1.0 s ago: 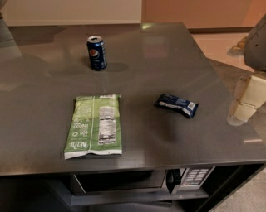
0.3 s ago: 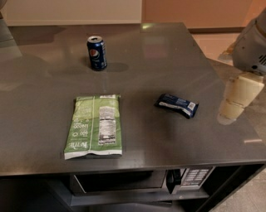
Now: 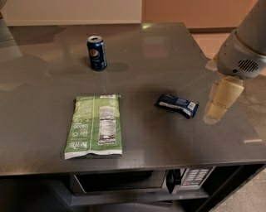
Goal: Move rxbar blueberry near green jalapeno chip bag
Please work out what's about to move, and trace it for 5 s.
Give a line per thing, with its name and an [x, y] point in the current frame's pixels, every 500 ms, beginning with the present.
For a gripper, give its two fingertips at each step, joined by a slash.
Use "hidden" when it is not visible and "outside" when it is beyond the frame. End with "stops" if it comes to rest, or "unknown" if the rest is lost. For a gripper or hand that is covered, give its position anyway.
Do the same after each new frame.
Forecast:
blue rxbar blueberry bar: [177, 105] [177, 105] [177, 105] [177, 105] [177, 105] [177, 107] [177, 111] [167, 111] [154, 109] [142, 108] [133, 111]
robot gripper: [209, 122]/[207, 67] [194, 125]/[194, 76] [181, 132]/[182, 84] [177, 133]/[179, 89] [175, 131]/[177, 94] [174, 125]/[175, 97] [175, 117]/[174, 103] [164, 117]/[164, 103] [151, 116]/[151, 101] [139, 115]/[139, 100] [130, 117]/[130, 102]

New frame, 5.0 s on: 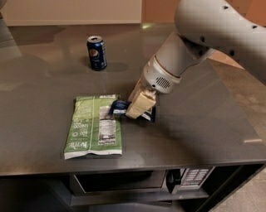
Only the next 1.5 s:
blue rxbar blueberry bar: [133, 111] [130, 112] [130, 118] [130, 123]
robot gripper: [130, 117]/[130, 102] [128, 118]/[128, 103] [128, 124]/[129, 96] [128, 130]/[131, 90]

